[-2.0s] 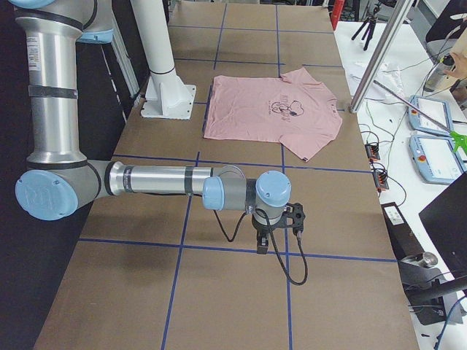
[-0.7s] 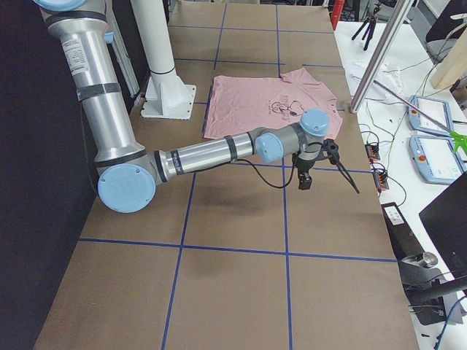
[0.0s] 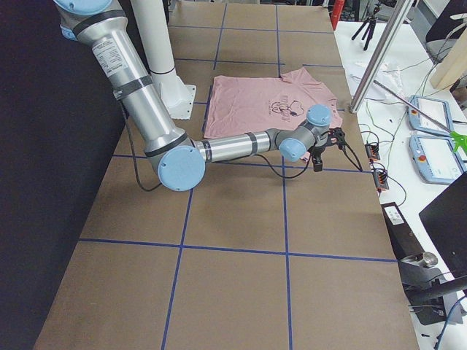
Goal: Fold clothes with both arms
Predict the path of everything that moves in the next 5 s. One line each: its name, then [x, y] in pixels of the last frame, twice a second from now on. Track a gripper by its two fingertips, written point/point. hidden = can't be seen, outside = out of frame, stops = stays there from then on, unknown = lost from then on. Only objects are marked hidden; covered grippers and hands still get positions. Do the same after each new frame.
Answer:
robot's left gripper: outside/[286, 1] outside/[286, 3] outside/[286, 3] outside/[285, 3] outside/[285, 3] outside/[285, 2] outside/[285, 2] outside/[285, 2] outside/[285, 2] outside/[290, 3] [301, 23]/[300, 29]
robot's right gripper: [311, 152]/[315, 169] [305, 144]/[309, 160] [302, 149]/[305, 163] [303, 151]/[307, 165] [304, 153]/[307, 165] [306, 158]/[306, 158] [308, 139]/[309, 140] [303, 117]/[304, 118] [301, 112]/[303, 115] [297, 106]/[303, 118] [294, 97]/[297, 110]

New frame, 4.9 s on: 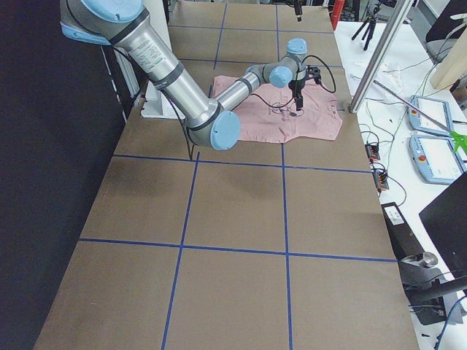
robot's left gripper: [300, 16]/[299, 22] [304, 52]/[306, 59] [302, 64]/[303, 72] [302, 67]/[303, 73] [304, 70]/[304, 71] [306, 69]/[306, 69] [310, 84]/[310, 84] [307, 90]/[308, 90] [300, 81]/[303, 87] [279, 62]/[280, 68] [268, 54]/[270, 60]
robot's right gripper: [294, 98]/[298, 111] [296, 102]/[299, 115] [299, 103]/[301, 117] [299, 103]/[301, 117] [299, 103]/[302, 117] [299, 104]/[302, 118] [299, 104]/[301, 118] [299, 105]/[301, 119] [298, 106]/[300, 120] [280, 112]/[279, 127] [242, 118]/[238, 133]

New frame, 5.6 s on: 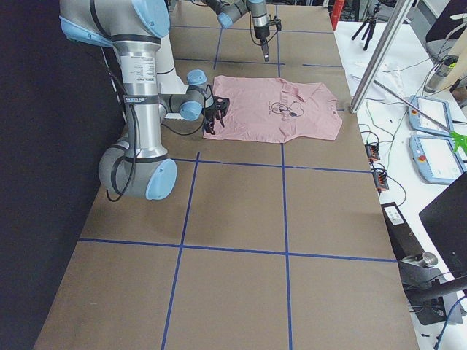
robot's left gripper: [266, 56]/[267, 62] [266, 56]/[267, 62] [266, 56]/[267, 62] [266, 56]/[267, 62] [266, 56]/[267, 62] [266, 56]/[267, 63] [256, 61]/[259, 68] [227, 73]/[232, 80] [216, 75]/[221, 82] stops
robot's right gripper: [218, 120]/[214, 134] [215, 127]/[210, 140] [212, 130]/[207, 142] [211, 129]/[207, 141] [209, 134]/[207, 140] [207, 134]/[207, 135] [210, 130]/[210, 130] [214, 124]/[214, 125] stops

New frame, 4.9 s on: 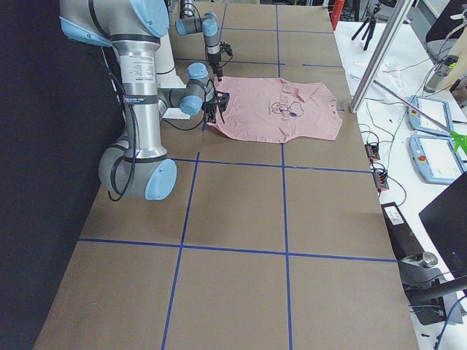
pink t-shirt: [274, 109] [274, 109] [273, 109] [272, 108] [255, 106] [249, 106] [250, 106] [263, 108] [268, 108] [270, 107] [272, 107]
robot's left gripper: [215, 75]/[220, 82] [216, 76]/[219, 81] [217, 78]/[218, 78] [216, 71]/[216, 71] [203, 63]/[203, 63] [195, 55]/[195, 55] [214, 56]/[214, 56] [246, 54]/[246, 54] [276, 62]/[276, 62] [285, 67]/[285, 67] [286, 68]/[287, 68]
robot's right gripper: [214, 122]/[214, 123] [214, 123]/[214, 123] [214, 123]/[214, 123] [211, 120]/[211, 120] [194, 113]/[194, 114] [185, 109]/[185, 110] [213, 105]/[213, 105] [258, 106]/[257, 106] [288, 115]/[287, 115] [297, 123]/[297, 123] [301, 124]/[301, 125]

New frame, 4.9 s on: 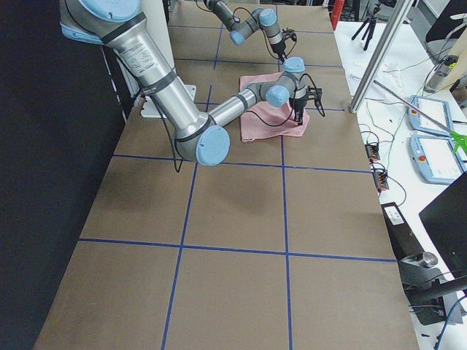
pink t-shirt: [272, 107] [272, 107] [272, 108] [272, 108] [272, 108] [272, 108] [272, 108] [272, 108] [269, 110] [260, 115] [252, 121]
robot's left gripper: [286, 68]/[287, 68] [286, 69]/[286, 69] [284, 67]/[288, 72] [280, 64]/[285, 71] [273, 65]/[277, 70] [270, 67]/[275, 72] stops
robot's right gripper: [300, 124]/[300, 124] [302, 124]/[302, 124] [302, 122]/[301, 128] [296, 116]/[294, 130] [272, 120]/[267, 135] [258, 127]/[253, 141] [252, 130]/[247, 144] [250, 131]/[246, 142] [248, 138]/[248, 139] [244, 138]/[244, 139] [217, 141]/[217, 141]

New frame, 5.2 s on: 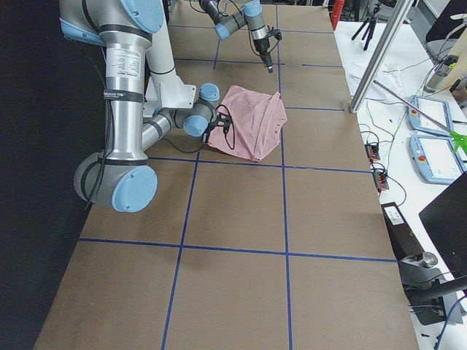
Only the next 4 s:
pink t-shirt: [249, 122] [241, 125] [233, 128] [228, 130] stops
robot's left gripper: [267, 68]/[271, 73] [263, 69]/[267, 74] [250, 76]/[254, 82] [236, 81]/[242, 88] [228, 85]/[234, 93] [227, 86]/[232, 94] [228, 89]/[231, 93] stops
robot's right gripper: [205, 141]/[205, 142] [179, 133]/[179, 134] [195, 113]/[191, 126] [224, 101]/[218, 117] [231, 97]/[226, 114] stops

